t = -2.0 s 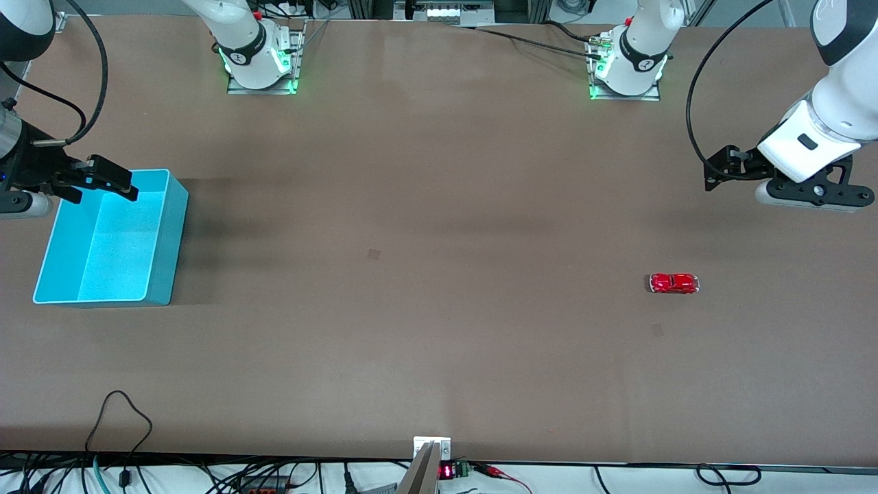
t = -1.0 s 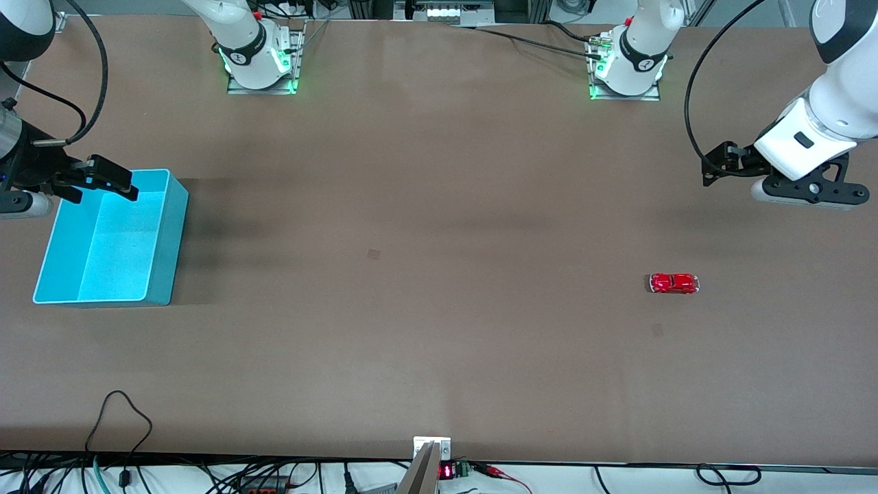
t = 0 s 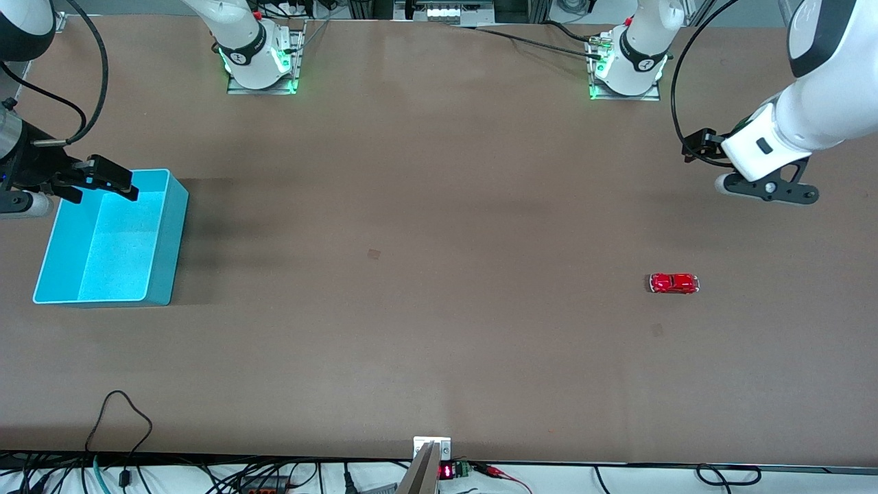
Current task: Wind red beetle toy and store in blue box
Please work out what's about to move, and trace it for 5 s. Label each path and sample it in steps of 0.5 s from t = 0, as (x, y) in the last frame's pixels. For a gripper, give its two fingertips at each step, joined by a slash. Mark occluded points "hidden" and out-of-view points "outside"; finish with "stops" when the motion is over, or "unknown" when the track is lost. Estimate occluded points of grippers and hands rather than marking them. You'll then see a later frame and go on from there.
red beetle toy car: (674, 283) (674, 283) (674, 283) (674, 283) (674, 283) (674, 283) (671, 281) (659, 279) (679, 278) (705, 276) (717, 276)
robot's left gripper: (689, 157)/(740, 165) (696, 160)/(735, 189) (726, 198)/(750, 239) (706, 256)/(717, 295) (680, 270)/(687, 305) (675, 267)/(679, 291) (674, 272)/(677, 288) (659, 270)/(661, 286) (664, 268)/(666, 284) (701, 268)/(703, 283) (733, 267)/(735, 282)

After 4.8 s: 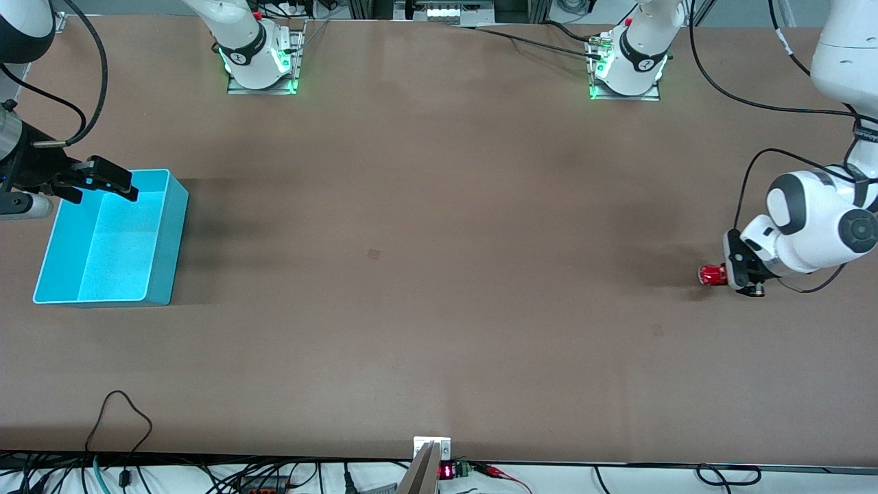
red beetle toy car: (722, 276) (711, 276) (610, 272) (424, 263) (241, 255) (211, 253) stops
robot's left gripper: (725, 267)/(727, 283) (731, 263)/(735, 288) (743, 254)/(749, 291) (756, 249)/(764, 290) (750, 243)/(764, 288) (723, 221)/(756, 261) (695, 198)/(746, 218) (707, 187)/(762, 193) (711, 181)/(768, 187) stops
robot's right gripper: (82, 198)/(133, 196) (82, 198)/(133, 196) (82, 198)/(133, 196) (85, 199)/(135, 197) (86, 200)/(136, 198) (88, 201)/(138, 199) (126, 217)/(171, 214) (182, 222)/(220, 208) (182, 237)/(209, 208) (198, 259)/(209, 226) (200, 264)/(208, 231)

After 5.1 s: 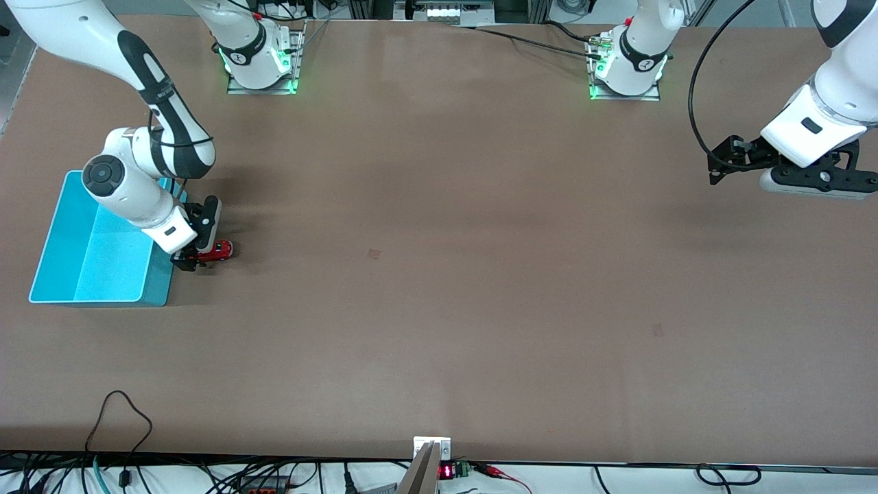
red beetle toy car: (210, 251) (205, 256) (201, 260) (169, 266) (111, 247) (119, 227) (121, 222) (126, 224) stops
robot's right gripper: (201, 264)/(209, 231) (204, 263)/(210, 237) (194, 268)/(200, 253) (158, 271)/(173, 257) (102, 242)/(122, 239) (112, 223)/(129, 225) (115, 219)/(131, 221) (99, 219)/(129, 222) (56, 237)/(99, 239) (28, 194)/(83, 192) (25, 170)/(84, 167)

